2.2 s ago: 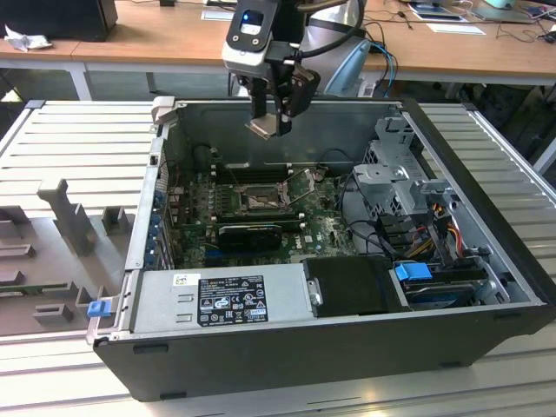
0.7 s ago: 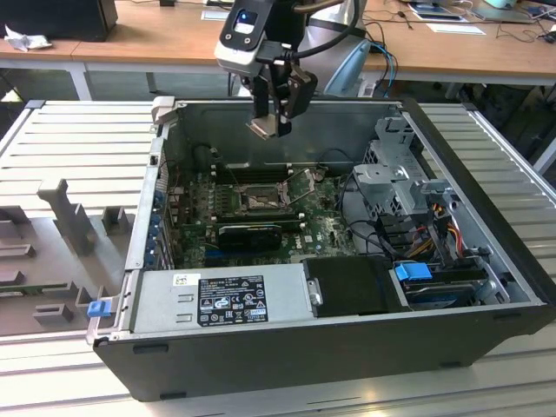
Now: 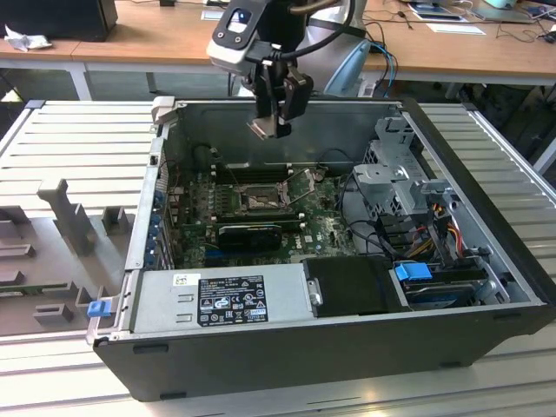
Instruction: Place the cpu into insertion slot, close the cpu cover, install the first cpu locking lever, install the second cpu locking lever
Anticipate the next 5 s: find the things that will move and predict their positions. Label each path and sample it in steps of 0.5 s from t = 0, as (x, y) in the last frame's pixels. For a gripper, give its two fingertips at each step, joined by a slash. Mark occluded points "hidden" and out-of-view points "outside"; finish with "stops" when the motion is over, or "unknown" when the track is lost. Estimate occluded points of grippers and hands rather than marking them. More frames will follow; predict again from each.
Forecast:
silver CPU chip: (270, 127) (270, 129) (270, 131) (271, 133) (271, 135) (272, 136) (271, 143) (270, 150) (269, 156) (268, 163) (267, 169)
gripper: (281, 136)/(265, 120) (280, 139)/(265, 122) (280, 140)/(266, 124) (279, 142)/(269, 125) (278, 144)/(270, 126) (277, 147)/(272, 128) (275, 152)/(272, 134) (274, 160)/(271, 142) (274, 166)/(270, 148) (273, 174)/(269, 155) (271, 180)/(268, 161)

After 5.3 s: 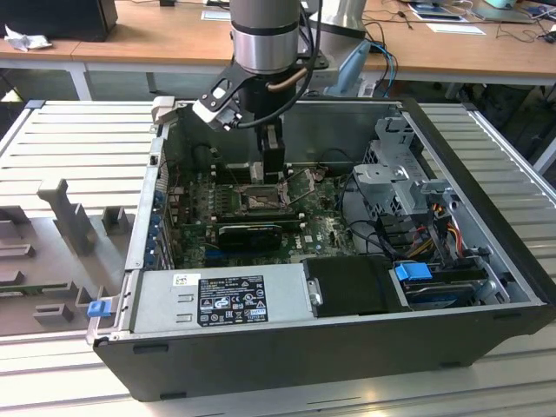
silver CPU chip: (266, 173) (265, 178) (264, 181) (264, 184) (263, 187) (263, 190) (262, 192) stops
gripper: (271, 182)/(268, 164) (270, 188)/(267, 169) (269, 192)/(266, 174) (268, 196)/(266, 177) (268, 196)/(265, 178) (266, 199)/(264, 181) (265, 202)/(263, 184) (265, 204)/(263, 186) stops

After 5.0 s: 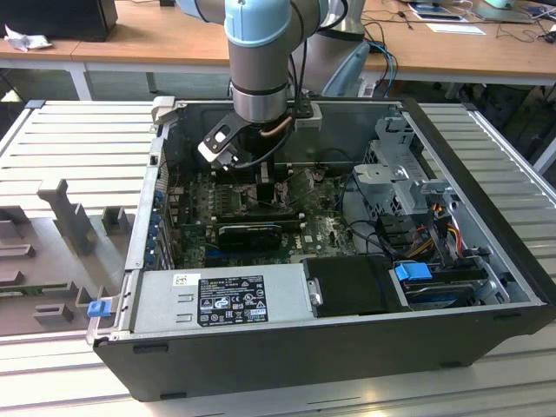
gripper: (265, 207)/(263, 189) (265, 207)/(263, 190) (265, 208)/(263, 188) (265, 207)/(263, 187) (265, 201)/(264, 189) (264, 194)/(264, 193) (264, 192)/(264, 192) (265, 191)/(264, 190) (267, 190)/(267, 190) (267, 188)/(267, 188) (268, 183)/(268, 183)

